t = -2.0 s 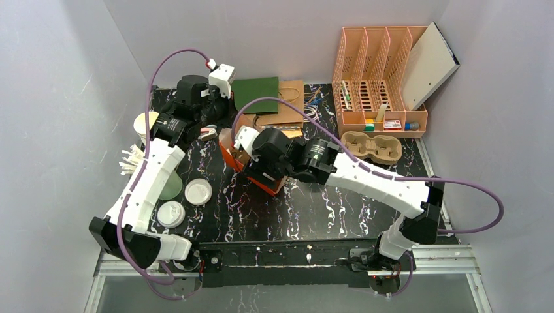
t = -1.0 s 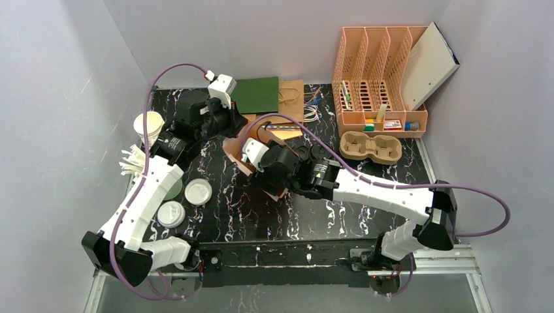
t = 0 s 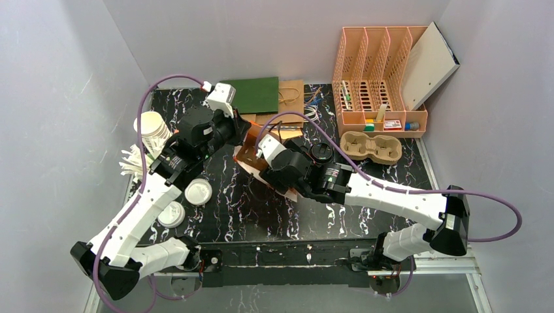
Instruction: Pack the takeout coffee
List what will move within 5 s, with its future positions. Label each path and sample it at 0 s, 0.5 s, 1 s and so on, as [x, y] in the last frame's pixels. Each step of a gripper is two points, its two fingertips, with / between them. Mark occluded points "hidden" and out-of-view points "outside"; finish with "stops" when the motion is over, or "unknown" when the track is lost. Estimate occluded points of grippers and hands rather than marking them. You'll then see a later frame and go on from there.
left gripper: [242, 143]/[246, 139] [239, 149]/[242, 145] [238, 154]/[241, 150] [238, 156]/[242, 152] [240, 152]/[243, 148] [244, 145]/[247, 141] [246, 142]/[249, 139] [245, 146]/[248, 143] [244, 153]/[248, 149] [244, 157]/[248, 153] [244, 159]/[248, 155]

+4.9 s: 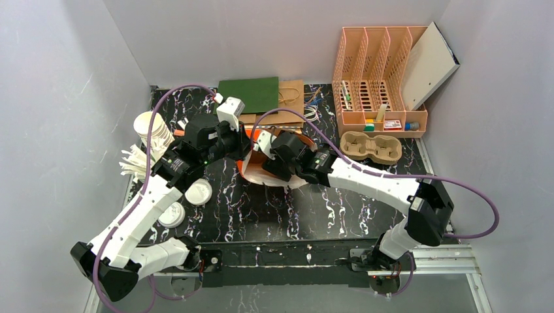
orange paper bag: [274, 157] [274, 157] [269, 157] [265, 156] [261, 155] [261, 155] [263, 156] [269, 159] [271, 160] [274, 161] [280, 166]
left gripper: [244, 158]/[248, 155] [244, 161]/[248, 157] [244, 164]/[247, 159] [245, 167]/[247, 161] [242, 171]/[250, 162] [229, 138]/[243, 137] [212, 123]/[224, 116] [232, 141]/[243, 133] [245, 144]/[253, 139] [248, 147]/[257, 142] [253, 148]/[262, 144]
right gripper: [261, 169]/[273, 156] [261, 168]/[273, 155] [262, 169]/[265, 156] [263, 171]/[258, 158] [263, 172]/[253, 159] [263, 172]/[253, 159] [266, 173]/[255, 160] [273, 179]/[263, 166] [275, 181]/[265, 169] [278, 183]/[268, 170] [285, 188]/[275, 175]

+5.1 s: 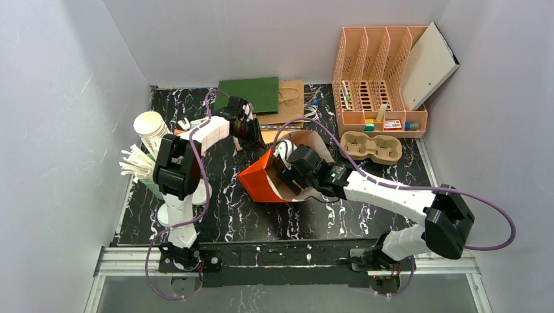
orange paper bag: [282, 168] [283, 168] [282, 166] [281, 163] [279, 160] [276, 156] [277, 158] [280, 162] stops
right gripper: [287, 189]/[277, 176] [287, 189]/[277, 176] [286, 187]/[275, 174] [284, 183]/[274, 170] [282, 180]/[272, 167] [277, 173]/[266, 159] [275, 169]/[264, 155] [277, 167]/[266, 153] [280, 169]/[268, 156] [281, 168]/[269, 154] [281, 165]/[270, 151]

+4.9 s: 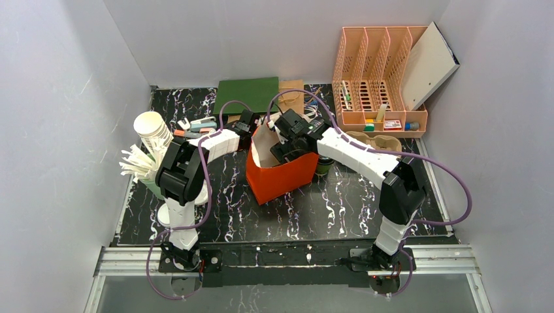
orange paper bag: [280, 162] [280, 162] [280, 163] [278, 163] [280, 162] [279, 162] [279, 162] [283, 164] [290, 167] [283, 164] [269, 148]
left gripper: [252, 145]/[257, 140] [252, 145]/[257, 140] [253, 144]/[258, 139] [247, 140]/[255, 135] [232, 133]/[245, 127] [232, 125]/[247, 121] [242, 135]/[255, 132] [250, 139]/[256, 136] [252, 141]/[255, 138] [250, 142]/[253, 139] [244, 141]/[247, 139]
right gripper: [281, 165]/[270, 151] [279, 163]/[267, 150] [274, 161]/[263, 147] [271, 157]/[260, 144] [274, 162]/[263, 149] [274, 163]/[262, 149] [274, 163]/[262, 149] [276, 161]/[264, 146] [282, 155]/[267, 136] [288, 146]/[280, 130] [301, 135]/[296, 121]

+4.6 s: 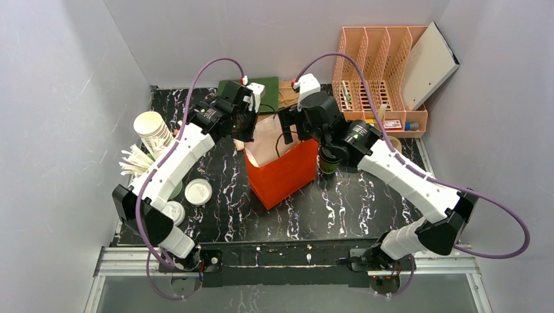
orange paper bag: [280, 163] [264, 143] [267, 148] [263, 149] [261, 150] [261, 150] [261, 150] [269, 155] stops
green cup with white lid: hidden [271, 141] [274, 147] [270, 146] [269, 146] [269, 146] [269, 146] [266, 153] stops
left gripper: [249, 142]/[253, 139] [242, 141]/[245, 138] [240, 150]/[245, 147] [241, 135]/[256, 133] [248, 109]/[264, 109] [256, 106]/[267, 106] [254, 115]/[259, 114] [245, 130]/[251, 126] [241, 129]/[255, 124] [235, 114]/[250, 111] [233, 109]/[248, 106]
right gripper: [290, 144]/[284, 129] [305, 132]/[300, 118] [315, 128]/[313, 113] [303, 124]/[303, 109] [294, 118]/[297, 106] [288, 117]/[292, 108] [287, 117]/[291, 111] [286, 112]/[289, 107] [285, 110]/[285, 93] [319, 130]/[318, 111] [326, 140]/[339, 134]

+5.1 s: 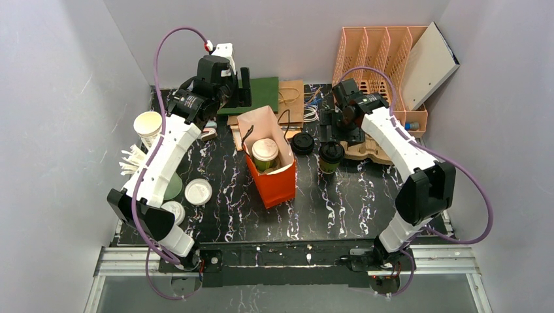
green cup with black lid: [331, 157] [331, 157] [331, 157] [331, 157] [331, 152] [331, 146] [323, 123] [312, 95] [304, 90] [290, 107] [276, 124]
left gripper: [234, 108]/[248, 105] [234, 108]/[248, 105] [234, 108]/[248, 105] [234, 109]/[249, 106] [235, 109]/[250, 107] [237, 110]/[251, 108] [241, 111]/[254, 112] [246, 116]/[257, 119] [246, 121]/[255, 125] [244, 122]/[251, 123] [242, 123]/[247, 122]
right gripper: [325, 142]/[344, 140] [320, 153]/[343, 153] [319, 156]/[342, 156] [320, 156]/[341, 156] [320, 150]/[341, 150] [320, 144]/[342, 144] [318, 128]/[329, 118] [316, 108]/[314, 84] [312, 105]/[308, 77] [300, 122]/[294, 93] [287, 140]/[280, 110]

